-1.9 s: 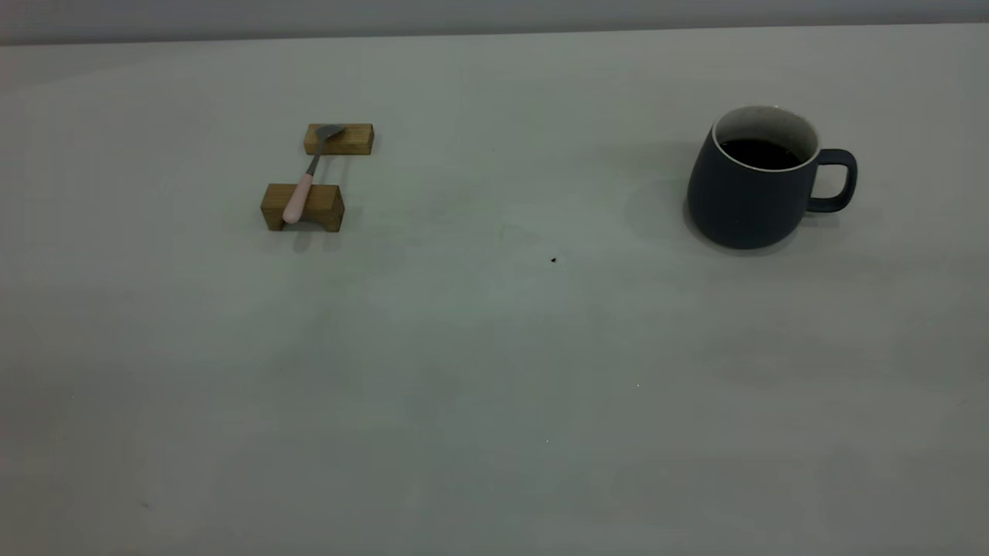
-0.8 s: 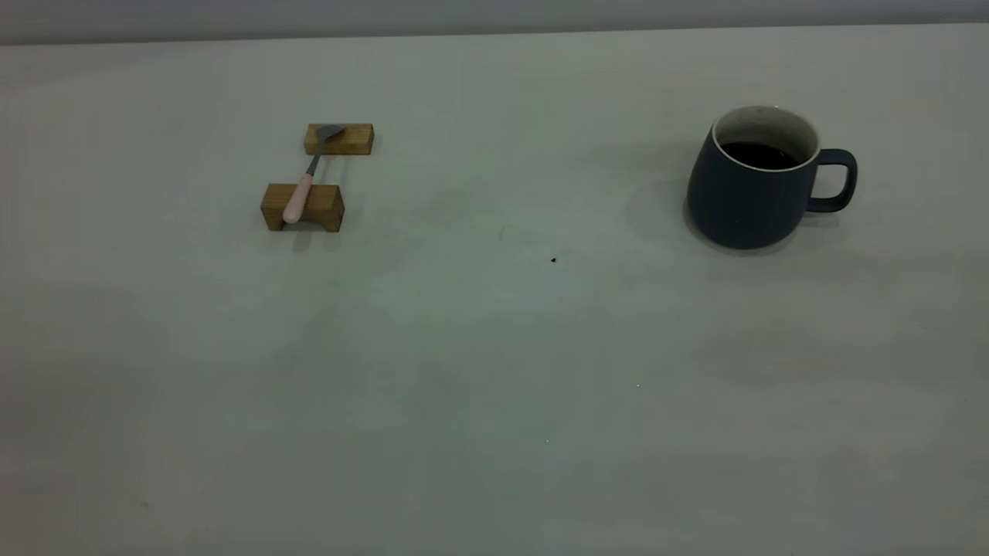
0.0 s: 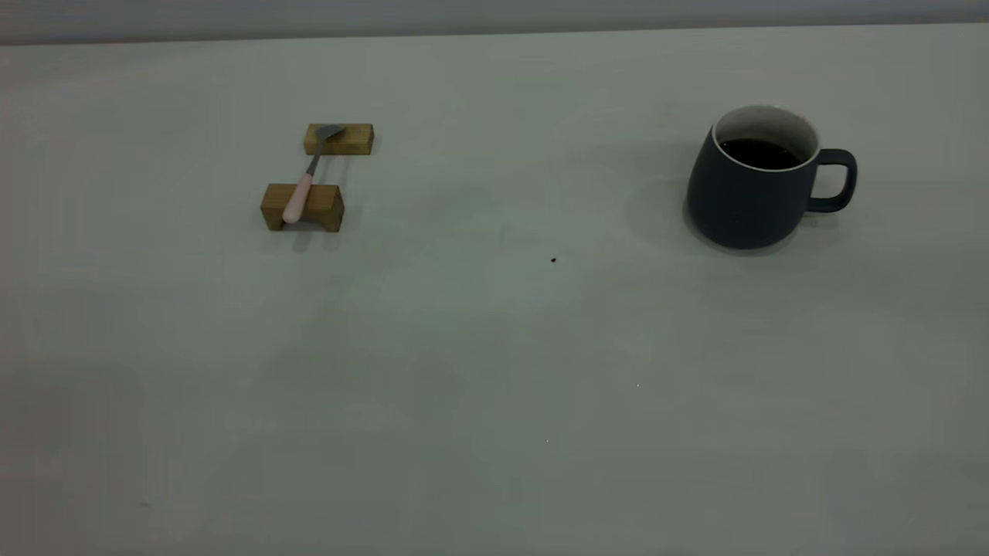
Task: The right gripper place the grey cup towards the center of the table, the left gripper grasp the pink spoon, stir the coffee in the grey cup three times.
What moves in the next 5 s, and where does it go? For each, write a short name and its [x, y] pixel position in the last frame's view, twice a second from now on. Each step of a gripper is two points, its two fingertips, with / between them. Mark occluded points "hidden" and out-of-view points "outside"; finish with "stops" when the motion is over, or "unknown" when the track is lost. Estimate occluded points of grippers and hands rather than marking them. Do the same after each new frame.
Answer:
dark grey cup of coffee: [765, 178] [765, 178] [765, 178] [765, 178] [765, 178] [727, 183] [671, 191] [598, 199] [567, 202] stops
robot's right gripper: outside outside [919, 203]/[948, 138] [863, 185]/[877, 125] [843, 205]/[851, 151] [825, 200]/[831, 180] [743, 215]/[749, 198] [642, 232]/[650, 214] [606, 238]/[627, 205] [600, 73]/[658, 25] outside

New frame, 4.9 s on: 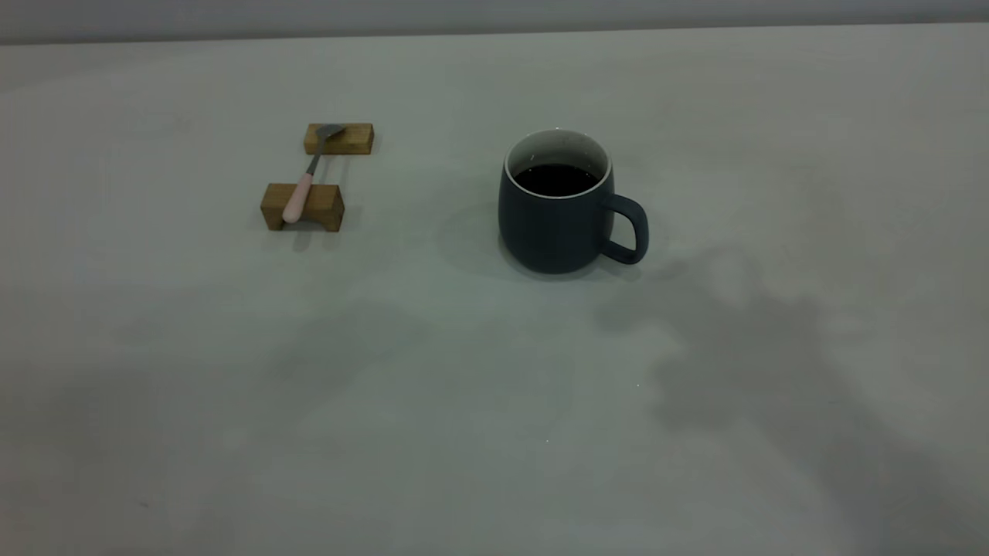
robot's left gripper: outside outside outside outside outside outside outside outside [160, 153]/[244, 151] [253, 200]/[323, 199] [281, 226]/[326, 225]

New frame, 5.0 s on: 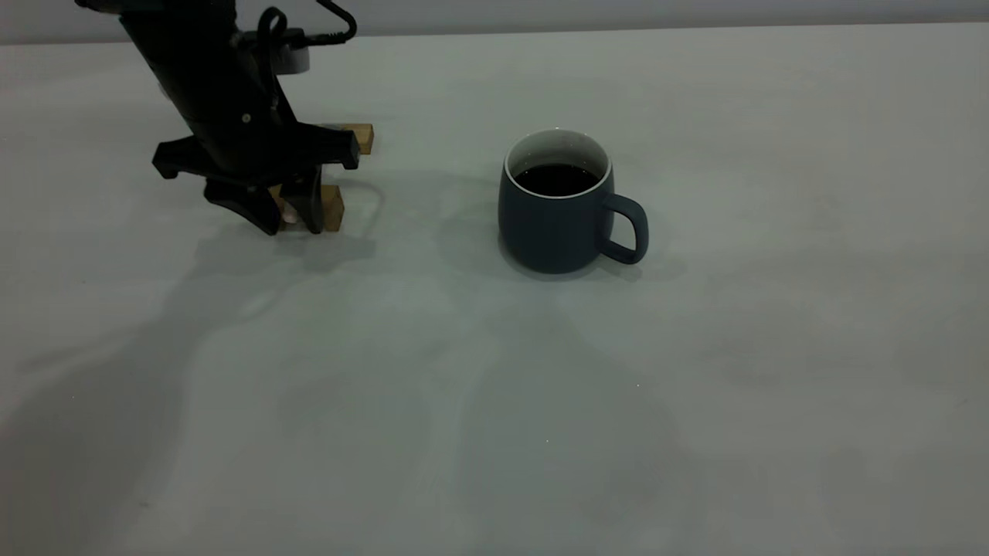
pink-handled spoon: [311, 175] [297, 88] [384, 53] [550, 58] [579, 147] [566, 143] [559, 140] [576, 161] [593, 174] [568, 149] [575, 164]
robot's left gripper: [281, 226]/[326, 225] [291, 169]/[310, 166] outside outside [619, 90]/[623, 75] [630, 97]/[631, 82] [602, 87]/[605, 73] [621, 114]/[625, 101] [626, 108]/[632, 93] [606, 109]/[614, 95] [621, 141]/[628, 125]

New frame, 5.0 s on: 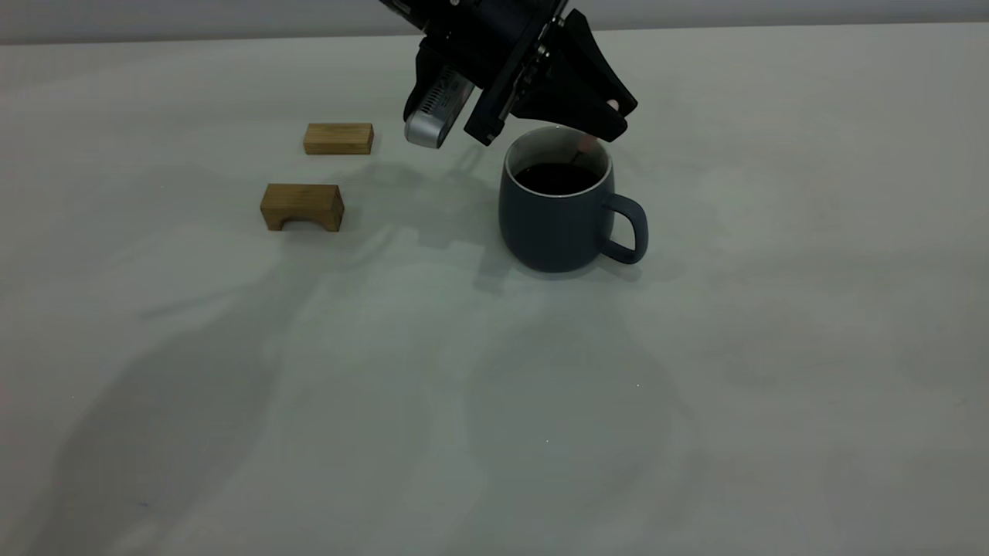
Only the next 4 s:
pink-handled spoon: [575, 164] [579, 177] [578, 186] stops
robot's left gripper: [621, 141]/[628, 125] [616, 151]/[624, 134] [550, 129]/[590, 84] outside outside outside outside outside outside

